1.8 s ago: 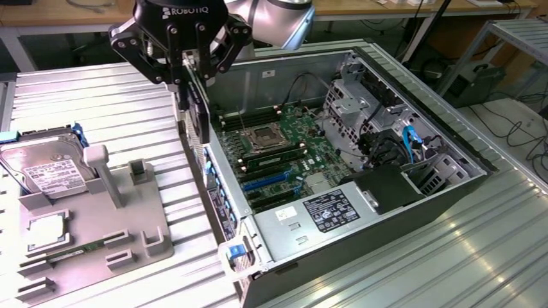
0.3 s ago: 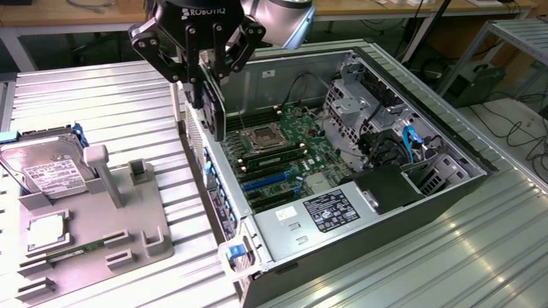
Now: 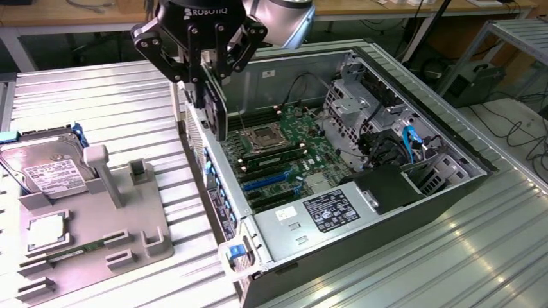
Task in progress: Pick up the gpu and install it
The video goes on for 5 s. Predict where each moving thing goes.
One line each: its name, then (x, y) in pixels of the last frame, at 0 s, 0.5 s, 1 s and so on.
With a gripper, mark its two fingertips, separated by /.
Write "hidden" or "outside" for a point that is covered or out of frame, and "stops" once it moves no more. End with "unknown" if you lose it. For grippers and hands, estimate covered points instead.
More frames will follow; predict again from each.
graphics card with black fan: (213, 98) (218, 98) (223, 98) (230, 97) (238, 96) (245, 95) (252, 95) (258, 94) (266, 92) (275, 90) (286, 88)
gripper: (215, 100)/(201, 103) (219, 99)/(205, 102) (223, 99)/(209, 102) (229, 98)/(215, 101) (238, 97)/(225, 100) (246, 96)/(233, 99) (251, 95)/(238, 98) (257, 95)/(244, 97) (265, 93)/(253, 96) (271, 92)/(259, 95) (278, 91)/(266, 94)

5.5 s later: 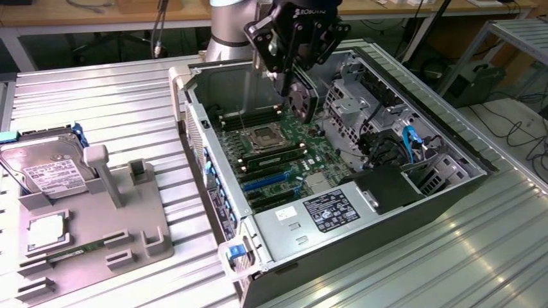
graphics card with black fan: (296, 86) (311, 84) (321, 82) (327, 81) stops
gripper: (290, 89)/(279, 91) (307, 86)/(296, 89) (322, 85)/(312, 87) (330, 84)/(320, 86) stops

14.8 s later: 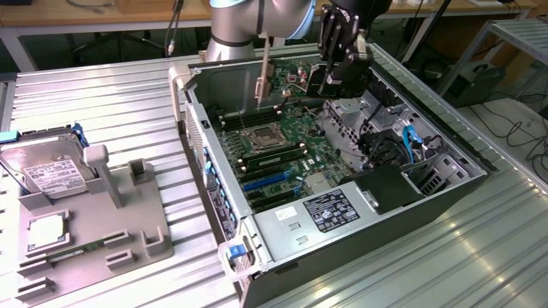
graphics card with black fan: (313, 79) (312, 79) (312, 80) (312, 81) (312, 82) (312, 85) (311, 89) (309, 95) (308, 98) stops
gripper: (323, 84)/(326, 92) (322, 84)/(326, 92) (322, 84)/(326, 92) (322, 85)/(327, 92) (322, 85)/(327, 93) (321, 85)/(327, 93) (321, 86)/(328, 94) (317, 93)/(325, 101) (316, 97)/(323, 105) stops

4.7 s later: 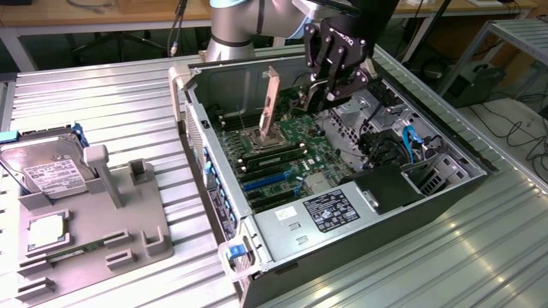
graphics card with black fan: (307, 100) (307, 102) (306, 103) (306, 104) (305, 106) (304, 107) (304, 108) (303, 110) (300, 115) (297, 120) (296, 123)
gripper: (316, 99)/(323, 106) (315, 99)/(322, 107) (314, 101)/(321, 108) (314, 102)/(320, 109) (313, 102)/(320, 110) (312, 104)/(319, 112) (312, 105)/(318, 113) (311, 106)/(318, 113) (309, 110)/(315, 118) (307, 118)/(312, 126) (306, 120)/(311, 128)

